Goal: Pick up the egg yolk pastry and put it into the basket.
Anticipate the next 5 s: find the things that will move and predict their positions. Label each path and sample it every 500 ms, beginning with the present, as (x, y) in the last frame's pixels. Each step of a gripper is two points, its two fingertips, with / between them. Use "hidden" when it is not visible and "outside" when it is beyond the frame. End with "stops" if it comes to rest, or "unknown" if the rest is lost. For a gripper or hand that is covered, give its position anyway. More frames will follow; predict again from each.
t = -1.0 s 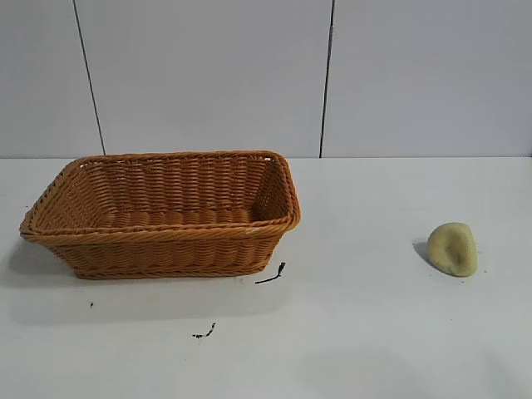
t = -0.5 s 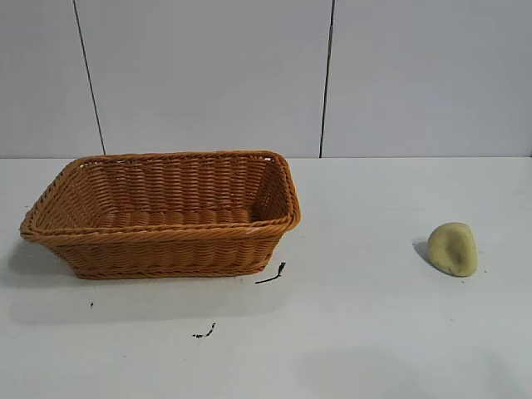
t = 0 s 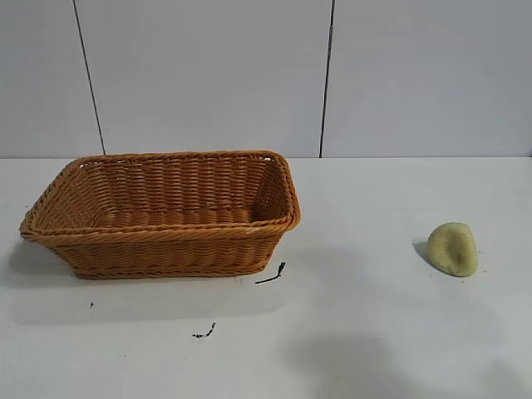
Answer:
pale yellow egg yolk pastry: (452, 249) (452, 249) (452, 249) (452, 249) (452, 249) (455, 224) (459, 133) (379, 84) (227, 124) (180, 193) (176, 214)
robot's right gripper: outside outside (445, 186)/(495, 185) (426, 241)/(472, 240) (425, 252)/(470, 250) (443, 253)/(455, 252) (449, 146)/(460, 146) (372, 70)/(383, 70) (201, 113)/(212, 111) (164, 197)/(174, 194) (154, 217)/(189, 207)

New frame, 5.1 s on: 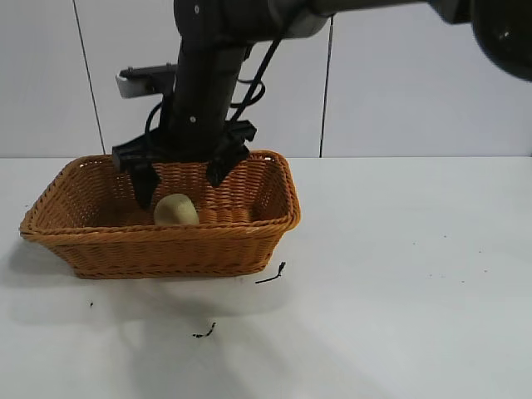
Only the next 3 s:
robot's right gripper: (150, 210)/(193, 198) (243, 107)/(284, 103) (404, 99)/(445, 99) (471, 107)/(519, 108) outside outside outside

